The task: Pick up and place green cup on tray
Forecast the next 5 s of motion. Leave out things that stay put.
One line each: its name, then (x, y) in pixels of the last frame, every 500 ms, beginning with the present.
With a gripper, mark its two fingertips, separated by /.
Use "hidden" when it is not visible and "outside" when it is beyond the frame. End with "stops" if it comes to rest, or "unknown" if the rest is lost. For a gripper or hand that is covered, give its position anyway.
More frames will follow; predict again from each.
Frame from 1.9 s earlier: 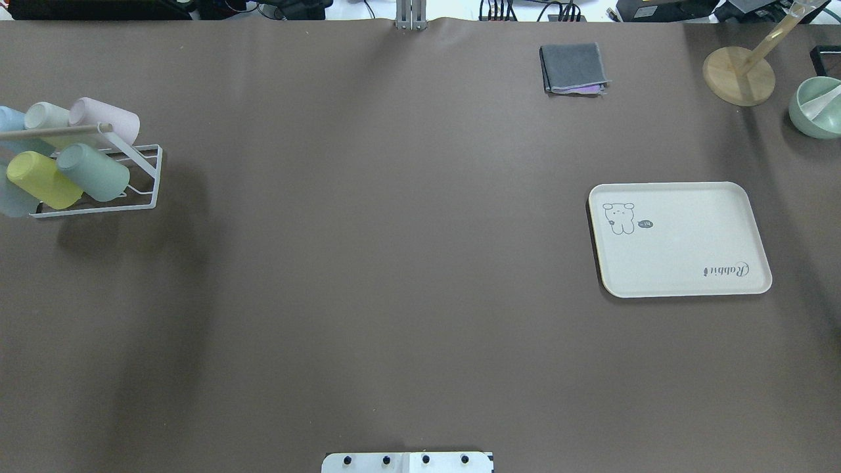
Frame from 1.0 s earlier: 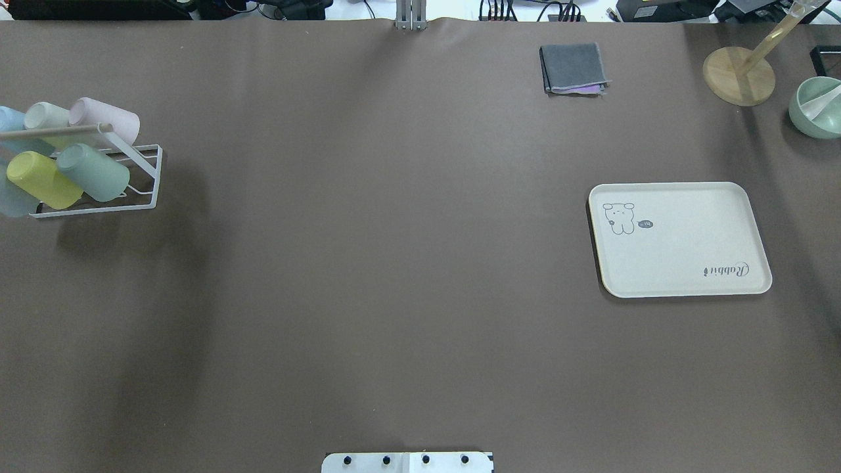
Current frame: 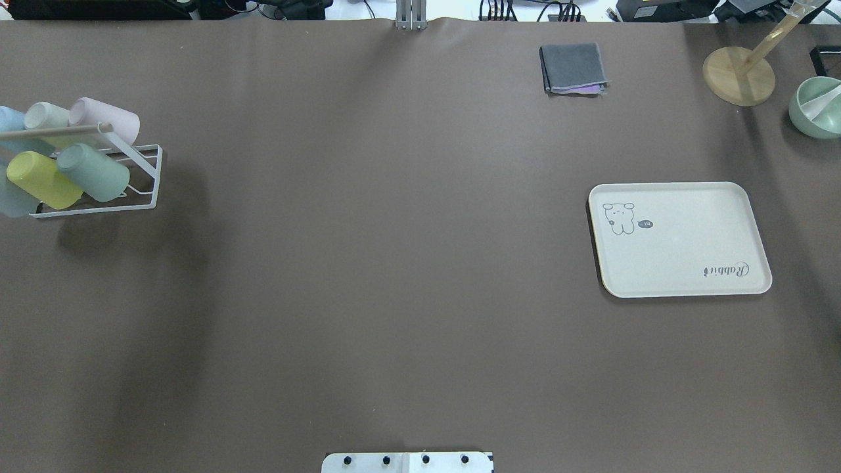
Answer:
robot's left gripper: outside outside outside outside outside outside outside outside outside/(1, 195) (23, 102)/(11, 161) (89, 113)/(50, 157)
robot's right gripper: outside outside outside outside outside outside outside outside (826, 125)/outside (753, 147)/(808, 152) (756, 211)/(807, 218)

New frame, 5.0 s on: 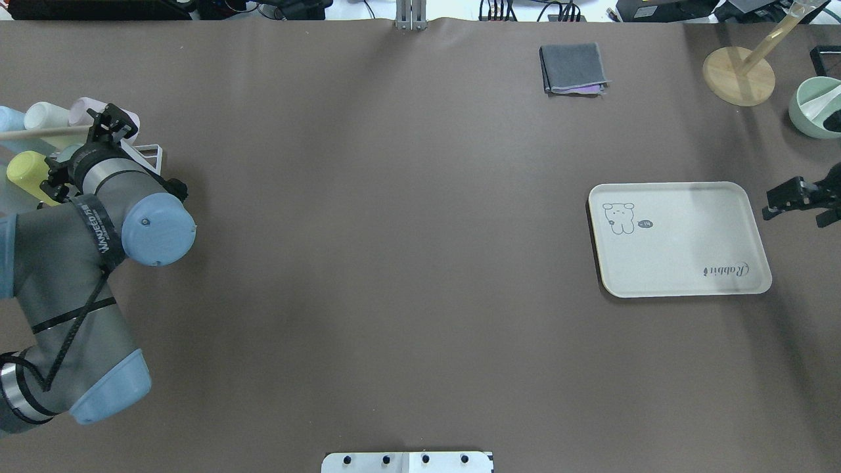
white rectangular tray: (679, 239) (679, 239) (679, 239) (679, 239) (679, 239) (684, 240) (667, 240) (593, 196) (495, 187) (426, 212) (387, 234)
robot's left gripper: (91, 115)/(52, 159) (107, 136)/(65, 174) (110, 147)/(68, 184) (117, 154)/(77, 189) (122, 158)/(83, 192) (124, 160)/(85, 194) (125, 162)/(85, 195) (127, 163)/(87, 195) (125, 165)/(90, 192) (121, 162)/(92, 185) (118, 157)/(89, 179)
robot's right gripper: (760, 217)/(810, 224) (771, 244)/(817, 249) (744, 243)/(787, 246) (741, 248)/(777, 250) (745, 253)/(775, 254) (759, 258)/(763, 258) (746, 247)/(748, 247) (679, 202)/(681, 202) (577, 198)/(579, 198) (494, 224)/(496, 224) (468, 242)/(470, 243)

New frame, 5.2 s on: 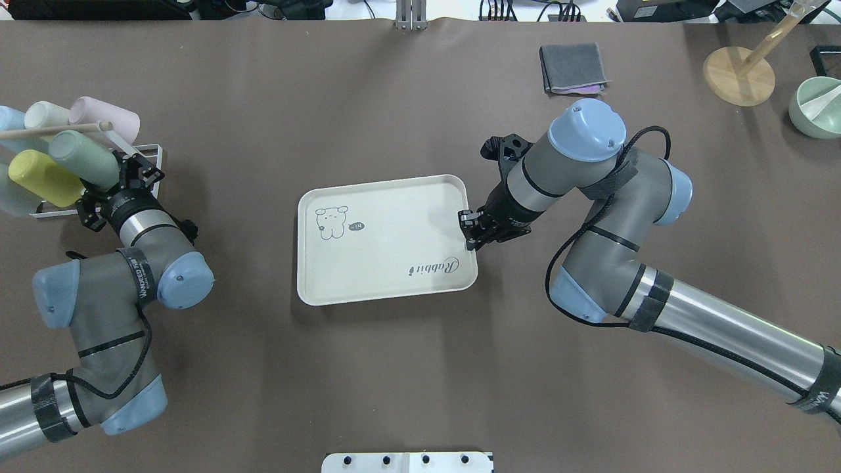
green cup: (84, 159) (62, 153) (47, 141) (62, 122) (116, 110) (181, 101) (233, 115) (297, 143) (369, 176) (406, 202) (407, 215)
robot's left gripper: (116, 155)/(86, 177) (95, 151)/(66, 173) (81, 140)/(50, 163) (95, 122)/(65, 146) (154, 97)/(127, 124) (226, 97)/(203, 126) (270, 105)/(254, 134) (330, 129)/(324, 159) (385, 158)/(389, 194) (412, 182)/(425, 219) (409, 199)/(425, 232)
robot's right gripper: (467, 247)/(470, 247) (505, 226)/(532, 231) (642, 183)/(684, 190) (834, 216)/outside outside outside outside outside stops

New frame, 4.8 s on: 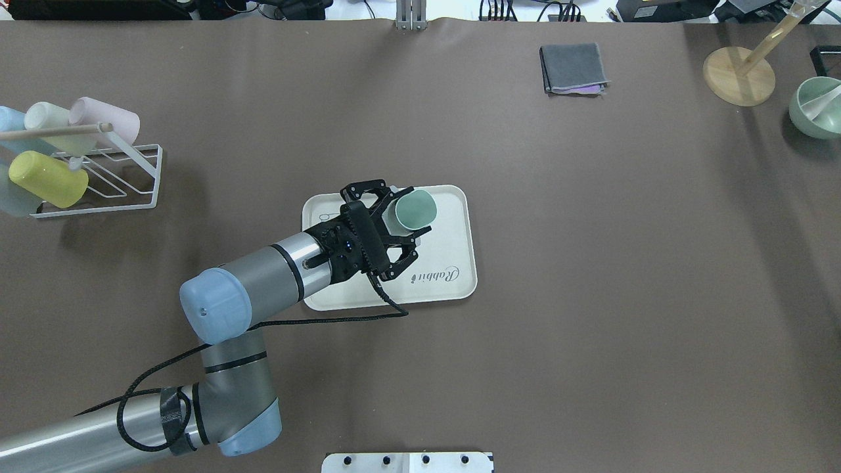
green cup: (410, 213) (404, 216) (397, 210) (400, 221) (408, 228) (408, 229) (384, 235) stops
robot's left gripper: (412, 192)/(427, 227) (405, 199)/(421, 230) (398, 188)/(413, 218) (400, 201)/(413, 229) (409, 208)/(422, 236) (408, 209)/(421, 236) (390, 202)/(409, 243) (382, 202)/(401, 244) (394, 174)/(420, 217) (328, 106)/(361, 153) (263, 49)/(297, 104)

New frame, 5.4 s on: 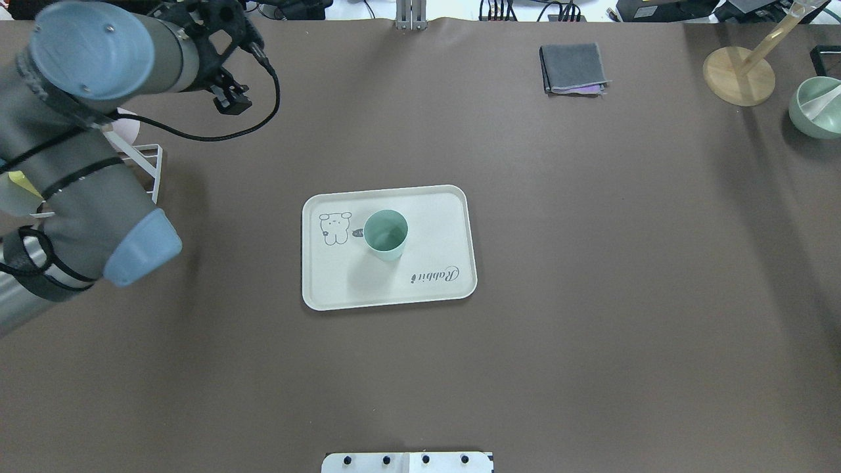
robot's left gripper: (201, 37)/(238, 89) (48, 59)/(89, 93) outside outside outside outside outside outside outside stops

